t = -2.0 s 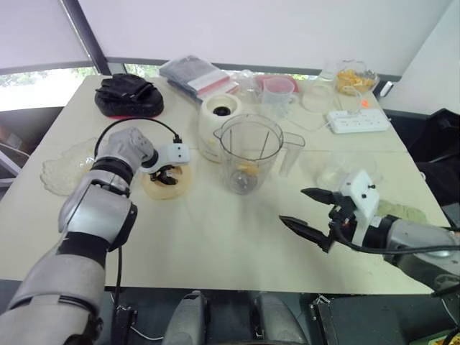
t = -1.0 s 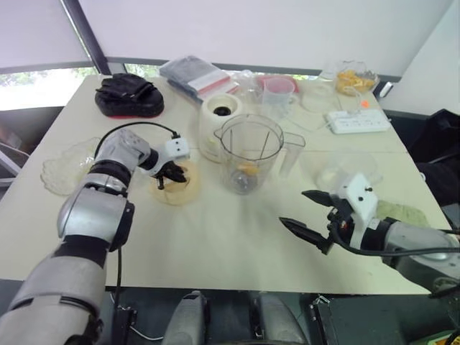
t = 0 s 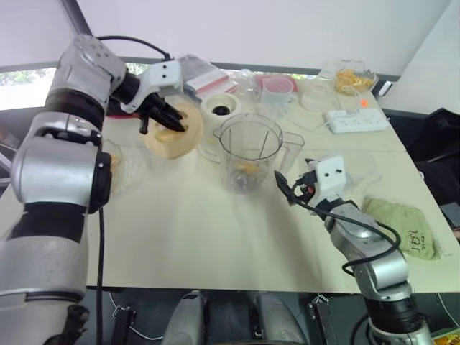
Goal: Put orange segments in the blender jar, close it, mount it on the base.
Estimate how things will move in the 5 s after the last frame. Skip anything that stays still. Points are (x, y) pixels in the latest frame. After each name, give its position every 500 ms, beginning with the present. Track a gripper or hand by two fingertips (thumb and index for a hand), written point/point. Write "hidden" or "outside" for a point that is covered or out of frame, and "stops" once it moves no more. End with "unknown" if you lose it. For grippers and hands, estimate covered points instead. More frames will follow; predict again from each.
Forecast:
yellow blender lid: (173, 129) (176, 121) (193, 107) (218, 97) (239, 116) (240, 124) (241, 124) (239, 127) (239, 129) (245, 140) (247, 142)
clear blender jar: (249, 154) (244, 153) (244, 153) (243, 153) (239, 152) (238, 152) (238, 152) (239, 151) (239, 153) (247, 157) (248, 158)
orange segments: (247, 168) (243, 168) (242, 167) (242, 167) (237, 167) (236, 167) (236, 167) (238, 167) (239, 169) (246, 172) (248, 173)
left gripper: (185, 131)/(183, 119) (189, 122)/(187, 109) (205, 108)/(203, 94) (229, 97)/(227, 82) (252, 117)/(251, 104) (252, 126)/(253, 113) (252, 128)/(253, 115) (250, 130)/(251, 117) (250, 133)/(252, 120) (257, 144)/(257, 132) (259, 145)/(259, 132)
right gripper: (275, 170)/(305, 159) (272, 160)/(303, 153) (273, 155)/(301, 150) (272, 152)/(298, 148) (267, 158)/(289, 154) (270, 161)/(289, 157) (263, 154)/(283, 150) (270, 149)/(277, 149) (272, 152)/(278, 152) (279, 157)/(285, 157) (281, 159)/(287, 159)
hand on the right: outside (456, 213)/(447, 225) (456, 213)/(447, 225) (455, 214)/(446, 224) (450, 209)/(442, 220) (447, 206)/(438, 216) (448, 208)/(440, 218) (446, 204)/(438, 214) (448, 204)/(438, 214) (450, 213)/(445, 221) (456, 210)/(446, 222)

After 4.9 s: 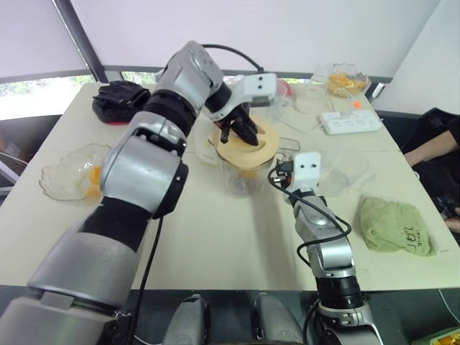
yellow blender lid: (246, 142) (251, 143) (253, 144) (255, 145) (259, 144) (259, 141) (256, 143) (253, 145) stops
clear blender jar: (247, 158) (252, 160) (254, 161) (256, 162) (259, 162) (258, 161) (255, 162) stops
orange segments: (247, 172) (252, 174) (254, 175) (256, 177) (258, 178) (255, 178) (253, 178) stops
left gripper: (258, 145)/(258, 132) (263, 146)/(263, 133) (264, 148)/(265, 135) (267, 150)/(268, 137) (270, 149)/(271, 136) (270, 146)/(271, 133) (267, 148)/(268, 135) (264, 150)/(265, 138) (264, 149)/(263, 137) (264, 147)/(262, 135) (259, 149)/(258, 126)
right gripper: (280, 159)/(286, 158) (285, 161)/(291, 160) (286, 163)/(292, 162) (288, 166)/(294, 165) (290, 168)/(296, 167) (288, 167)/(294, 166) (286, 166)/(292, 165) (283, 166)/(290, 165) stops
hand on the left: outside outside outside (443, 201)/(432, 196) (448, 205)/(437, 203) outside outside outside outside outside outside
hand on the right: (456, 210)/(446, 222) outside outside outside outside outside outside (454, 216)/(446, 226) (453, 216)/(446, 226) (451, 217)/(445, 226) (450, 220)/(445, 228)

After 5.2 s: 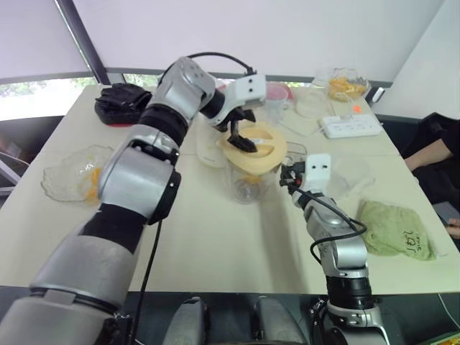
yellow blender lid: (254, 147) (254, 145) (252, 144) (255, 137) (268, 85) (259, 0) (216, 4) (201, 17) (202, 18) (200, 22) (203, 32)
clear blender jar: (252, 163) (252, 162) (250, 161) (252, 156) (263, 112) (255, 58) (218, 58) (207, 64) (207, 65) (206, 66) (209, 72)
orange segments: (250, 179) (250, 178) (247, 177) (247, 173) (256, 133) (252, 73) (221, 78) (208, 86) (208, 85) (208, 86) (211, 91)
left gripper: (257, 151)/(255, 121) (262, 145)/(257, 119) (275, 73)/(264, 66) (211, 93)/(191, 88) (198, 155)/(178, 143) (205, 179)/(184, 165) (193, 190)/(171, 177) (188, 194)/(163, 183) (193, 199)/(170, 185) (191, 203)/(167, 190) (194, 202)/(170, 190)
right gripper: (284, 164)/(290, 162) (284, 162)/(290, 161) (282, 161)/(288, 160) (284, 156)/(290, 155) (299, 112)/(306, 111) (297, 34)/(304, 32) (257, 44)/(264, 42) (242, 52)/(249, 50) (241, 52)/(248, 50) (240, 53)/(248, 51) (242, 62)/(249, 60)
hand on the right: (449, 221)/(446, 229) (454, 222)/(446, 227) (448, 208)/(443, 220) (444, 209)/(440, 217) (446, 209)/(441, 218) (448, 203)/(440, 216) (451, 204)/(440, 216) (446, 209)/(440, 216) (441, 208)/(439, 216) (443, 207)/(440, 217) (450, 208)/(443, 218)

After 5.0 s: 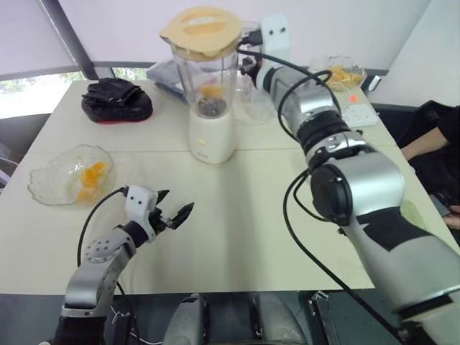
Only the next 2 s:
left gripper: (194, 202)/(170, 190) (195, 200)/(172, 187) (200, 199)/(176, 186) (199, 195)/(175, 183) (194, 187)/(170, 174)
right gripper: (242, 62)/(249, 60) (240, 74)/(260, 68) (243, 79)/(267, 73) (256, 120)/(281, 111) (262, 149)/(287, 132)
hand on the right: (450, 208)/(443, 218) (446, 208)/(441, 218) (447, 203)/(441, 217) (444, 208)/(440, 217) (441, 211)/(439, 217)

